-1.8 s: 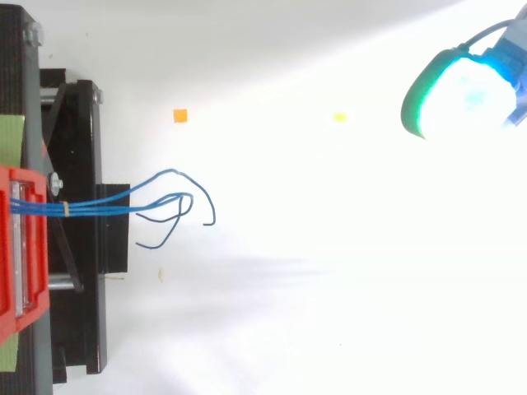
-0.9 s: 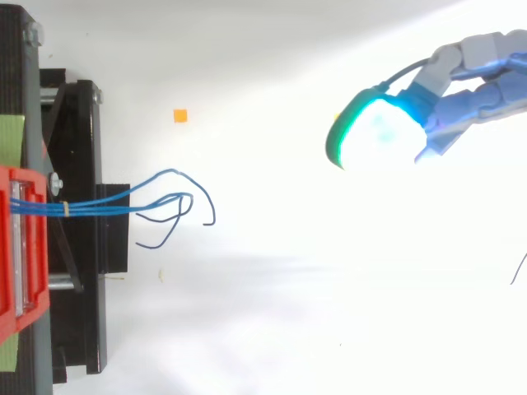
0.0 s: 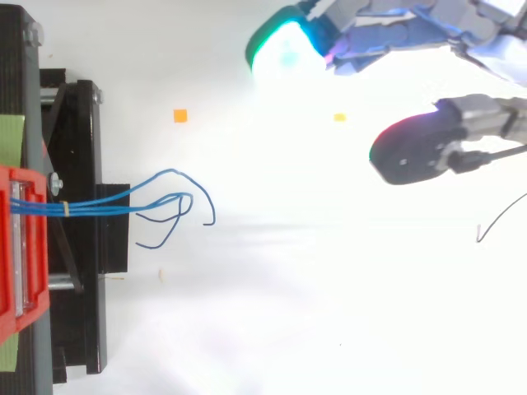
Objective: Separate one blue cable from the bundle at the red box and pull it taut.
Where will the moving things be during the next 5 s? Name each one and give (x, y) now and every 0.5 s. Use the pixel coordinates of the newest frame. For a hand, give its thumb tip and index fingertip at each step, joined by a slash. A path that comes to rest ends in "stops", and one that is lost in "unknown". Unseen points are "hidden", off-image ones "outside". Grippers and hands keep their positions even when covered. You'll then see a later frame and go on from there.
single blue cable: (132, 189) (132, 189) (132, 189) (132, 189) (132, 189) (132, 189) (132, 189) (132, 189) (133, 195) (139, 189) (148, 193)
robot hand with glowing fingertips: (373, 158)/(268, 88) (304, 193)/(214, 125) (273, 188)/(181, 123) (242, 189)/(162, 124) (215, 191)/(141, 128) (204, 200)/(123, 145) (199, 211)/(114, 167) (179, 222)/(97, 186) (177, 249)/(106, 220) (175, 245)/(113, 222) (173, 243)/(139, 229)

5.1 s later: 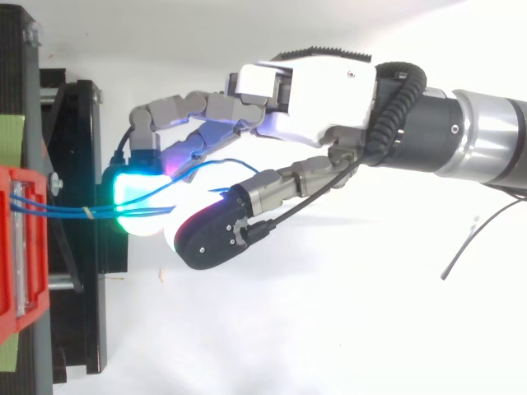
single blue cable: (150, 194) (152, 195) (155, 197) (156, 201) (156, 205) (156, 204) (156, 202) (156, 202) (156, 203) stops
tied pair of blue cables: (135, 212) (137, 214) (137, 218) (136, 229) (132, 246) (130, 249) stops
robot hand with glowing fingertips: (172, 243)/(145, 231) (168, 236)/(150, 232) (169, 239)/(156, 233) (179, 257)/(162, 237) (190, 275)/(167, 241) (179, 251)/(168, 239) (163, 217)/(167, 235) (160, 211)/(167, 231) (166, 224)/(168, 227) (164, 221)/(167, 226) (156, 209)/(165, 227)

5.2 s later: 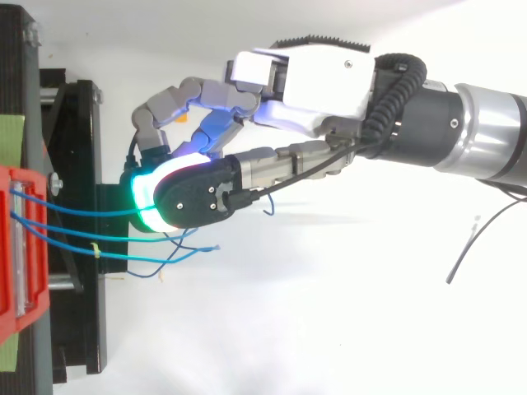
single blue cable: (155, 207) (155, 210) (154, 215) (154, 216) (154, 220) (153, 221) (152, 228) (161, 226) (169, 213) (172, 216) (175, 223)
tied pair of blue cables: (126, 249) (126, 249) (126, 249) (126, 249) (126, 249) (126, 249) (125, 250) (123, 261) (120, 269) (118, 274) (118, 274)
robot hand with glowing fingertips: (152, 204)/(165, 228) (156, 212)/(164, 228) (160, 225)/(163, 230) (160, 229)/(165, 230) (169, 237)/(167, 233) (166, 242)/(167, 235) (171, 249)/(178, 243) (203, 247)/(212, 239) (235, 237)/(241, 227) (242, 239)/(247, 231) (243, 242)/(247, 236)

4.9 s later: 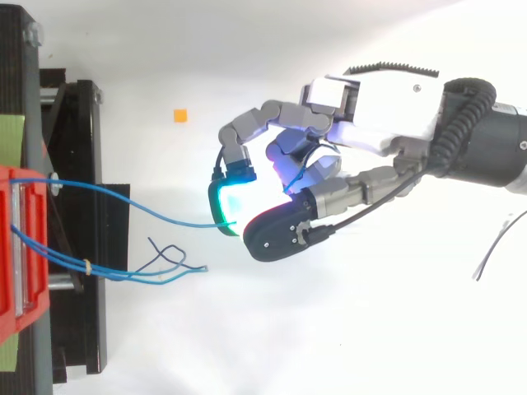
robot hand with glowing fingertips: (243, 241)/(247, 235) (243, 245)/(248, 237) (242, 248)/(248, 239) stops

